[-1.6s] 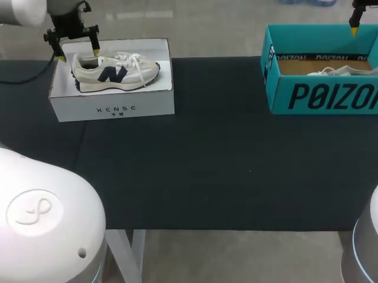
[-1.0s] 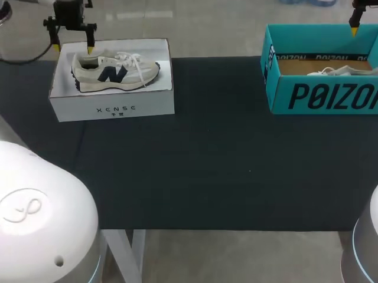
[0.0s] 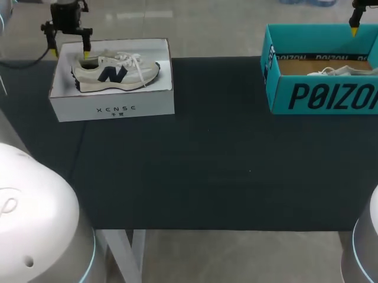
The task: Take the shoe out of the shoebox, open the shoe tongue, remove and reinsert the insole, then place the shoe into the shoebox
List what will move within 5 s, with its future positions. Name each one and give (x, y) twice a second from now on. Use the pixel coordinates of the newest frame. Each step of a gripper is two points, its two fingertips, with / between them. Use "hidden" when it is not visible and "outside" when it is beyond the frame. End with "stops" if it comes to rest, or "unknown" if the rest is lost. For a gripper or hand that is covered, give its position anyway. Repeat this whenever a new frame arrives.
white sneaker with black logo: (115, 73) (115, 73) (115, 73) (115, 73) (115, 73) (117, 73) (116, 70) (111, 60) (108, 39) (117, 30) (142, 37)
black insole: (115, 77) (115, 77) (115, 77) (115, 77) (115, 77) (117, 77) (116, 74) (112, 64) (109, 43) (117, 34) (142, 42)
robot's left gripper: (59, 56)/(85, 58) (62, 61)/(87, 61) (64, 67)/(88, 67) (67, 69)/(91, 69) (70, 74)/(92, 74) (74, 74)/(87, 74) (76, 75)/(79, 75) (71, 66)/(74, 66) (65, 42)/(69, 42) (61, 36)/(65, 36) (93, 41)/(97, 42)

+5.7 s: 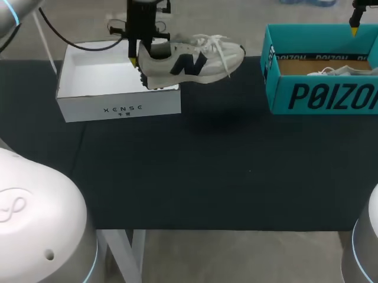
white sneaker with black logo: (190, 62) (214, 89) (230, 118) (239, 134) (242, 141) (243, 146) stops
black insole: (191, 66) (215, 92) (231, 121) (239, 137) (242, 144) (244, 149) stops
robot's left gripper: (137, 66)/(141, 67) (163, 89)/(167, 89) (178, 119)/(182, 120) (190, 133)/(194, 134) (192, 144)/(196, 145) (192, 146)/(196, 146) (184, 143)/(200, 145) (174, 113)/(202, 119) (159, 92)/(181, 102) (170, 89)/(180, 100) (180, 84)/(179, 103)

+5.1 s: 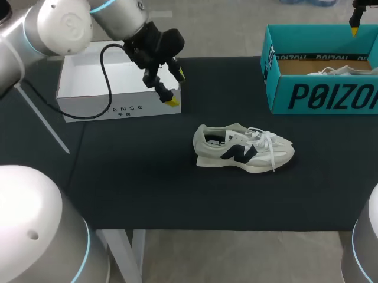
robot's left gripper: (181, 83)/(177, 105) (186, 100)/(178, 127) (186, 114)/(184, 140) (191, 127)/(190, 149) (198, 132)/(197, 154) (205, 139)/(203, 160) (204, 142)/(207, 160) (203, 145)/(205, 162) stops
robot's right gripper: (354, 35)/outside (354, 35)/outside (354, 35)/outside (354, 35)/outside (354, 35)/outside (354, 35)/outside (354, 35)/outside (354, 35)/outside (334, 48)/(364, 42) (312, 58)/(345, 52) (315, 58)/(347, 53)

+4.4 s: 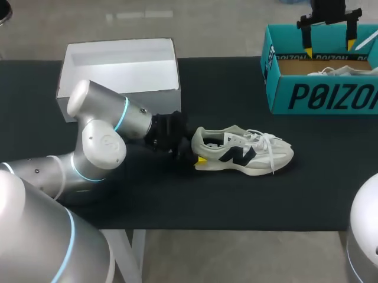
robot's right gripper: (313, 56)/(345, 50) (316, 59)/(348, 53) (304, 60)/(338, 62) (276, 88)/(309, 87) (262, 103)/(295, 102) (252, 107)/(285, 107) (228, 129)/(258, 126) (222, 141)/(252, 138) (235, 136)/(261, 134) (260, 127)/(265, 128) (277, 129)/(278, 129)

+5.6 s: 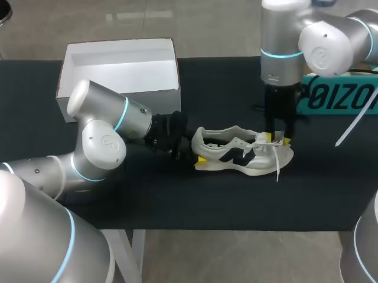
robot's right gripper: (274, 142)/(284, 145) (262, 127)/(289, 134) (232, 112)/(265, 115) (231, 115)/(262, 110) (241, 108)/(253, 101) (247, 107)/(247, 107) (235, 123)/(235, 123) (233, 129)/(233, 129) (229, 129)/(229, 129) (227, 130)/(227, 130) (229, 141)/(229, 141)

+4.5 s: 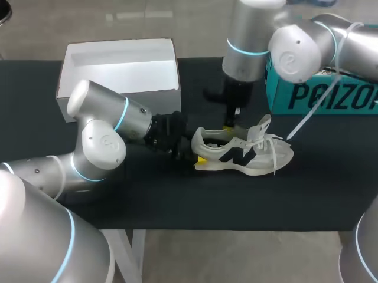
black insole: (242, 153) (242, 153) (242, 153) (242, 153) (241, 152) (241, 153) (241, 152) (243, 149) (245, 146) (239, 138) (223, 128)
robot's right gripper: (227, 130)/(227, 130) (229, 141)/(229, 141) (229, 145)/(229, 145) (230, 144)/(230, 144) (228, 146)/(229, 141) (227, 156)/(229, 146) (227, 150)/(227, 148) (228, 140)/(228, 140) (238, 134)/(238, 134) (236, 127)/(236, 127) (219, 116)/(219, 116)

